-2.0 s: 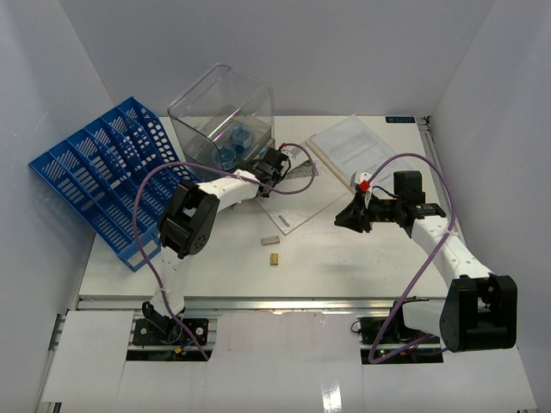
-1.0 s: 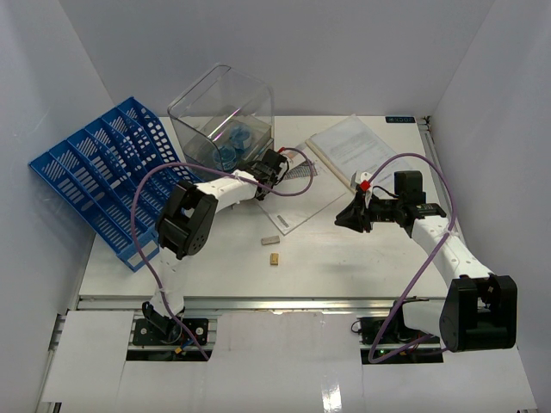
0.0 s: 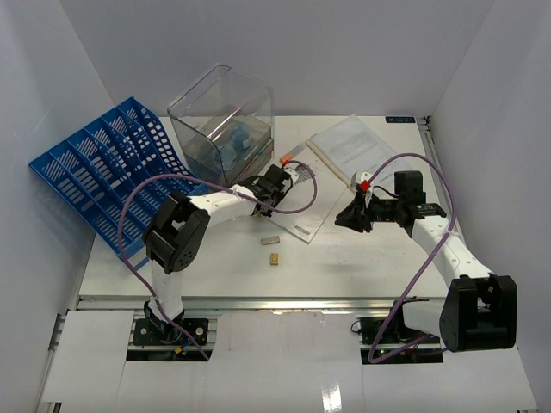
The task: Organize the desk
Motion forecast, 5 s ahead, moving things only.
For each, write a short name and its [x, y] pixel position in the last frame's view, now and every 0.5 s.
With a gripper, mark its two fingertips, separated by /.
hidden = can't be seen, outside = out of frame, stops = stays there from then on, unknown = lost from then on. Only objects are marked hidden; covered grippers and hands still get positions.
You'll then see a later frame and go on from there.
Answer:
yellow highlighter: [266, 202] [271, 208] [271, 211] [266, 212] [249, 211] [227, 218] [225, 223] [244, 214] hidden hidden [261, 173]
clear drawer with highlighters: [231, 153] [231, 153] [231, 153] [231, 153] [231, 153] [231, 153] [232, 154] [241, 160] [248, 165] stops
robot's left gripper: [262, 206]/[265, 208] [260, 211]/[271, 219] [265, 216]/[270, 219] [263, 216]/[269, 218] [247, 223]/[253, 225] [228, 228]/[233, 228] [224, 234]/[229, 234] [238, 228]/[244, 228] [258, 183]/[264, 185] [250, 168]/[262, 174] [250, 165]/[267, 173]
robot's right gripper: [335, 221]/[336, 217] [335, 221]/[336, 217] [336, 221]/[337, 217] [328, 223]/[329, 219] [285, 193]/[290, 191] [253, 169]/[258, 171] [252, 161]/[253, 162] [262, 167]/[262, 167] [272, 173]/[273, 173] [272, 174]/[273, 174] [281, 178]/[289, 179]

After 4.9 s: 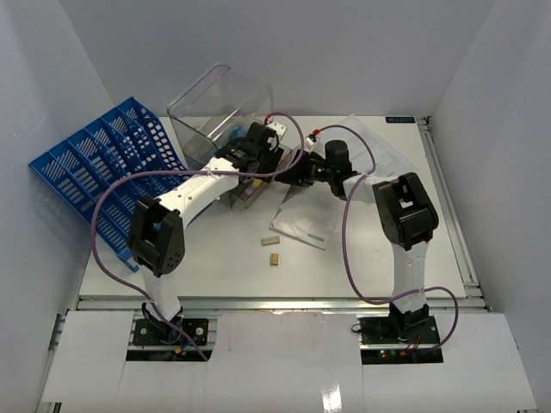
orange highlighter: hidden [293, 153] [293, 153] [295, 153] [302, 154] [309, 156] [316, 157] [317, 156] [319, 165] [294, 163] hidden
white booklet with patterned corner: [309, 207] [309, 207] [309, 207] [309, 207] [309, 207] [309, 207] [309, 207] [309, 207] [309, 214] [309, 219] [309, 220]
robot's left gripper: [250, 164]/[267, 173] [219, 188]/[247, 196] [192, 221]/[219, 224] [186, 230]/[210, 229] [184, 234]/[208, 231] [183, 234]/[206, 231] [183, 236]/[205, 234] [185, 237]/[206, 235] [192, 241]/[210, 239] [182, 242]/[197, 237] [186, 243]/[202, 236]
robot's right gripper: [276, 177]/[283, 179] [291, 153]/[309, 143] [302, 140]/[321, 139] [293, 145]/[312, 150] [294, 146]/[308, 151] [306, 149]/[314, 153] [308, 151]/[320, 155] [311, 155]/[320, 155] [313, 160]/[318, 158] [303, 155]/[307, 150] [263, 177]/[261, 170]

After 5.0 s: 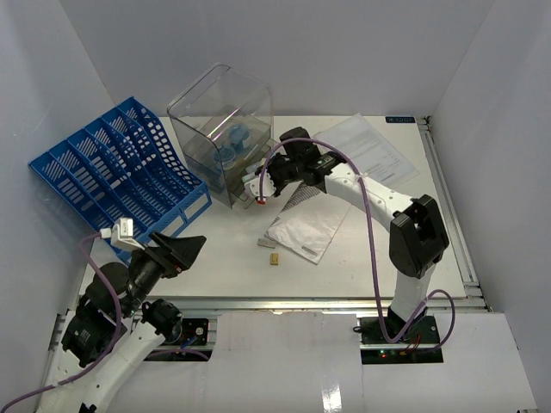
clear drawer with highlighters: [248, 165] [248, 165] [248, 165] [248, 165] [235, 156] [230, 153] [229, 153] stops
robot's left gripper: [187, 243]/[204, 236] [198, 240]/[215, 236] [239, 227]/[250, 228] [290, 195]/[297, 200] [259, 171]/[280, 186] [250, 164]/[271, 178] [257, 178]/[261, 181] [251, 159]/[261, 166] [250, 161]/[256, 166] [250, 163]/[252, 165] [252, 167]/[252, 167]
robot's right gripper: [262, 177]/[258, 170] [259, 180]/[248, 164] [293, 173]/[293, 156] [326, 229]/[326, 227] [329, 227]/[329, 225] [332, 226]/[333, 223] stops

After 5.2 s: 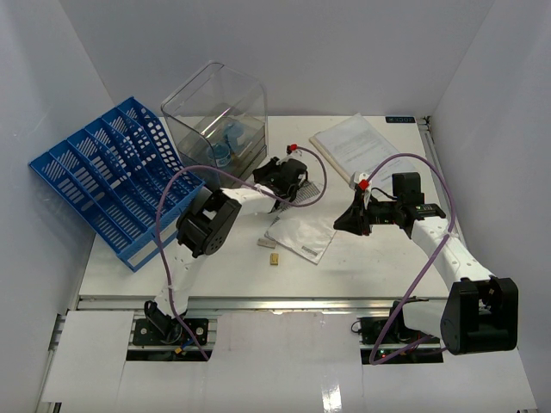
clear shallow drawer: [226, 159] [226, 159] [225, 159] [225, 159] [225, 159] [225, 159] [227, 161] [235, 166] stops
robot's left gripper: [255, 171]/[255, 171] [264, 183]/[271, 188] [245, 171]/[255, 179] [246, 166]/[255, 173] [246, 165]/[251, 170] [247, 167]/[247, 167] [251, 170]/[251, 170] [264, 180]/[264, 180] [271, 188]/[278, 194] [253, 215]/[280, 224] [221, 251]/[239, 250]
robot's right gripper: [333, 225]/[334, 223] [334, 225]/[334, 223] [334, 225]/[335, 223] [334, 225]/[335, 223] [334, 225]/[335, 223] [334, 225]/[335, 223] [334, 225]/[335, 223] [334, 225]/[335, 222] [333, 231]/[335, 223] [315, 275]/[305, 250] [270, 263]/[267, 242]

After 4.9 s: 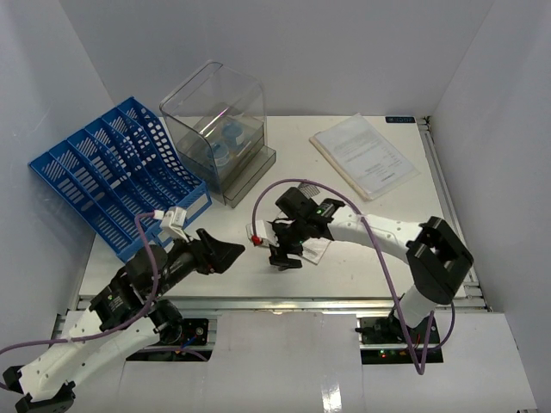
robot's left gripper: [226, 245]/[244, 246] [217, 258]/[236, 255] [215, 257]/[234, 256] [214, 257]/[232, 255] stops
robot's right gripper: [279, 269]/[274, 247] [261, 262]/[260, 244] [261, 255]/[261, 244] [264, 254]/[264, 239] [265, 251]/[265, 238] [273, 246]/[275, 232] [267, 251]/[268, 237] [263, 253]/[261, 234] [271, 268]/[266, 256] [287, 275]/[274, 253] [281, 267]/[262, 254]

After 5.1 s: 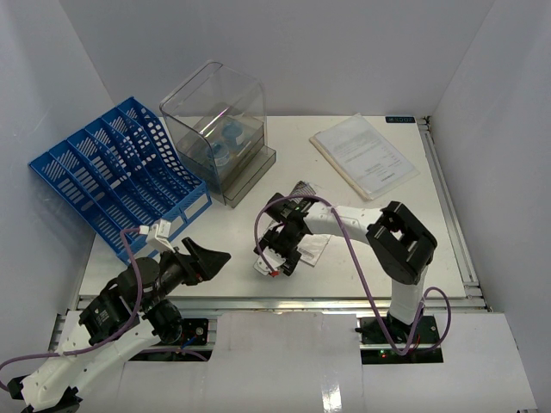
robot's left gripper: [211, 258]/[229, 254] [211, 258]/[228, 254] [206, 262]/[221, 254] [213, 264]/[230, 256] [227, 270]/[245, 261] [232, 272]/[251, 259] [235, 271]/[253, 257] [240, 269]/[258, 254] [257, 263]/[273, 249] [264, 263]/[281, 253] [265, 261]/[281, 251]
robot's right gripper: [281, 268]/[262, 255] [276, 262]/[269, 257] [274, 262]/[268, 257] [270, 251]/[266, 246] [262, 184]/[260, 178] [251, 167]/[250, 161] [251, 175]/[251, 159] [258, 182]/[261, 161] [300, 225]/[303, 204] [305, 235]/[308, 215] [309, 232]/[312, 212]

